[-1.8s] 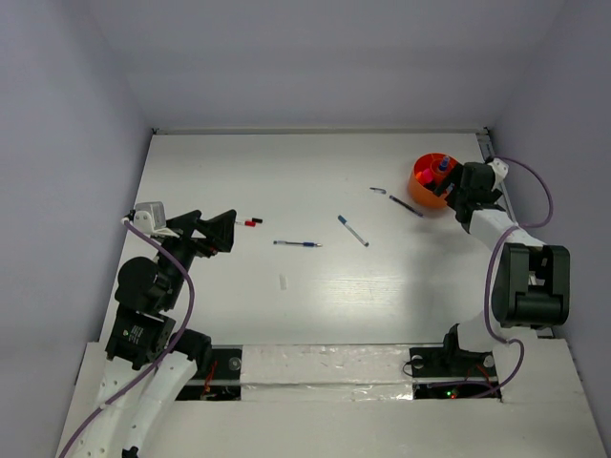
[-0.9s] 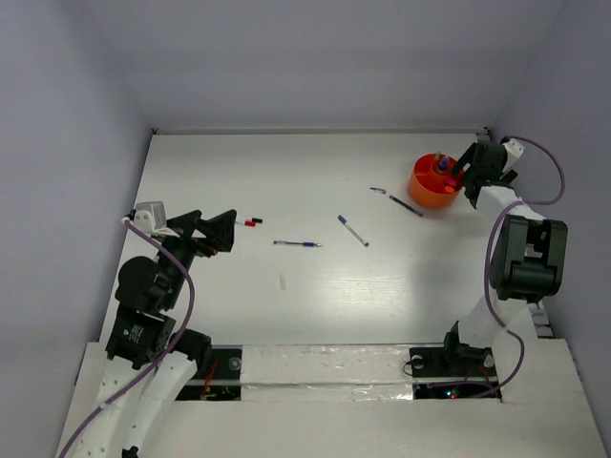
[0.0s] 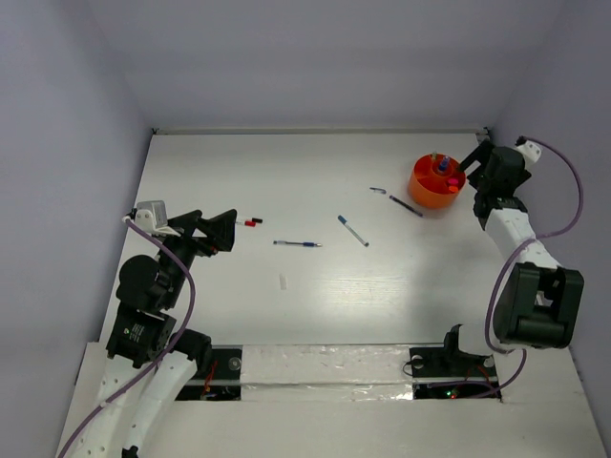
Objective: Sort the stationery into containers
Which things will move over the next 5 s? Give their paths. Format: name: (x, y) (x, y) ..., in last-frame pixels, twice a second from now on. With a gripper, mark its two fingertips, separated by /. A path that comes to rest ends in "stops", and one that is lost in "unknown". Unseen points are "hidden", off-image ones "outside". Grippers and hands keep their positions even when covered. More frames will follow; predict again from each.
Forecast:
blue-capped white marker: (353, 231) (353, 231) (353, 231) (353, 231) (353, 232) (354, 236) (413, 172) (421, 170) hidden hidden hidden
robot's right gripper: (469, 161)/(493, 180) (414, 185)/(417, 185) (387, 188)/(402, 189) (344, 213)/(360, 208) (336, 220)/(348, 215) (344, 220)/(344, 220) (414, 145)/(414, 145) (433, 132)/(433, 132) (428, 139)/(428, 139) (428, 153)/(428, 153) (432, 168)/(437, 168)

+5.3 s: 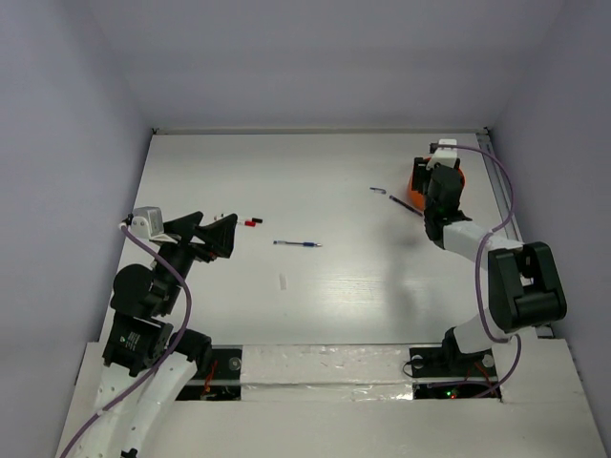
black-capped white marker: (242, 218) (242, 218) (242, 218) (242, 218) (249, 216) (259, 213) (278, 197) (340, 151) hidden hidden hidden
red-capped white marker: (235, 221) (235, 221) (235, 221) (233, 225) (223, 268) (216, 306) (213, 336) (212, 345) stops
robot's left gripper: (202, 211)/(235, 213) (202, 211)/(235, 213) (196, 208)/(230, 203) (193, 208)/(226, 201) (194, 208)/(228, 201) (195, 208)/(228, 202) (195, 208)/(229, 201) (196, 208)/(229, 203) (202, 210)/(235, 210) stops
robot's right gripper: (422, 168)/(442, 168) (343, 162)/(344, 162) (239, 202)/(249, 193) (235, 219)/(243, 212) (245, 213)/(247, 212) (256, 213)/(263, 207) (271, 201)/(271, 201) (364, 144)/(364, 144) (438, 160)/(438, 160) stops

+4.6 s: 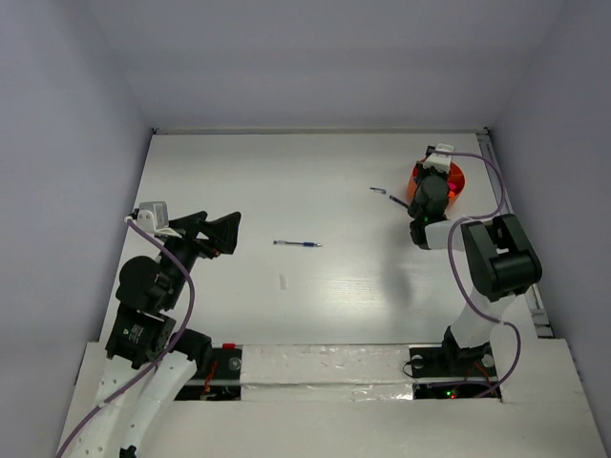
black-capped white marker: hidden hidden hidden (402, 260) (393, 261) (388, 261) (388, 261) (403, 212) (419, 188) (435, 174) hidden
robot's right gripper: (441, 160)/(441, 160) (442, 163)/(442, 163) (438, 166)/(446, 168) (434, 162)/(449, 166) (403, 198)/(414, 199) (377, 250)/(397, 251) (383, 246)/(385, 246) (397, 204)/(399, 204) (439, 150)/(442, 151) (444, 162)/(447, 163) (429, 151)/(449, 155)

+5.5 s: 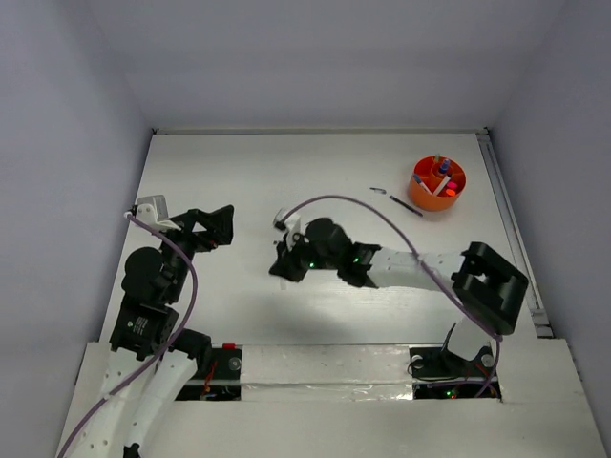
red-capped white marker: (212, 345) (212, 345) (212, 345) (212, 345) (212, 345) hidden hidden hidden (248, 298) (257, 301) (257, 300)
robot's left gripper: (197, 209)/(231, 205) (181, 207)/(217, 199) (175, 209)/(211, 201) (176, 209)/(212, 201) stops
robot's right gripper: (270, 268)/(271, 266) (232, 331)/(237, 320) (223, 342)/(225, 335) (224, 343)/(228, 333) (227, 343)/(228, 340) (224, 352)/(227, 345) (225, 350)/(227, 344) (226, 341)/(227, 338) (251, 307)/(251, 306) (268, 309)/(275, 301) (235, 300)/(242, 290)

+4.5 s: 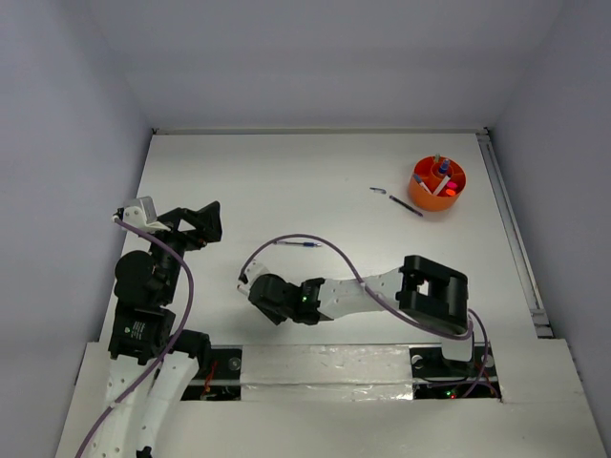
red-capped white marker: (257, 301) (257, 300) (257, 299) (258, 299) (258, 299) (260, 297) (264, 295) (300, 239) hidden hidden hidden
robot's left gripper: (181, 207)/(216, 201) (180, 207)/(216, 201) (180, 207)/(216, 201) (180, 207)/(216, 201) (181, 207)/(216, 201) (181, 207)/(217, 201) (181, 207)/(217, 201) (181, 207)/(217, 202) (184, 208)/(219, 204) (193, 209)/(228, 208) (191, 210)/(227, 209)
robot's right gripper: (268, 309)/(275, 301) (235, 300)/(242, 290) (237, 300)/(243, 291) (237, 278)/(244, 270) (239, 283)/(245, 275) (243, 285)/(250, 277) (247, 282)/(247, 282) (255, 228)/(256, 227) (415, 146)/(416, 146) (447, 137)/(448, 137) (441, 143)/(442, 143)

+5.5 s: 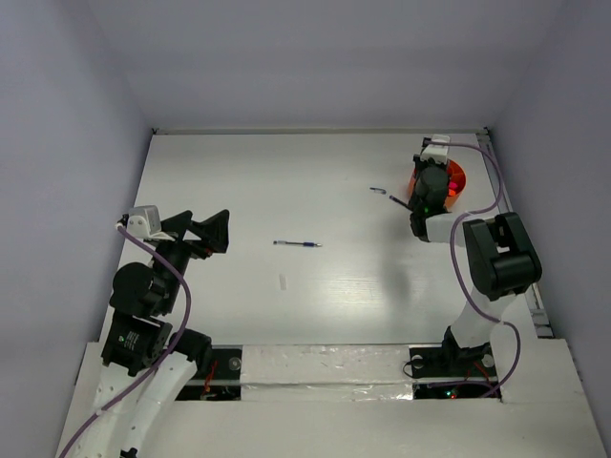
blue ballpoint pen: (297, 243) (297, 243) (297, 243) (297, 243) (297, 243) (299, 241) (316, 233) (326, 232) (335, 231) (343, 229) (348, 229)
robot's right gripper: (438, 153)/(440, 153) (426, 151)/(447, 155) (350, 188)/(351, 188) (294, 250)/(312, 246) (294, 254)/(314, 252) (292, 243)/(314, 241) (291, 229)/(311, 226) (296, 235)/(317, 228) (318, 225)/(327, 222) (330, 224)/(343, 220) (334, 220)/(344, 217)

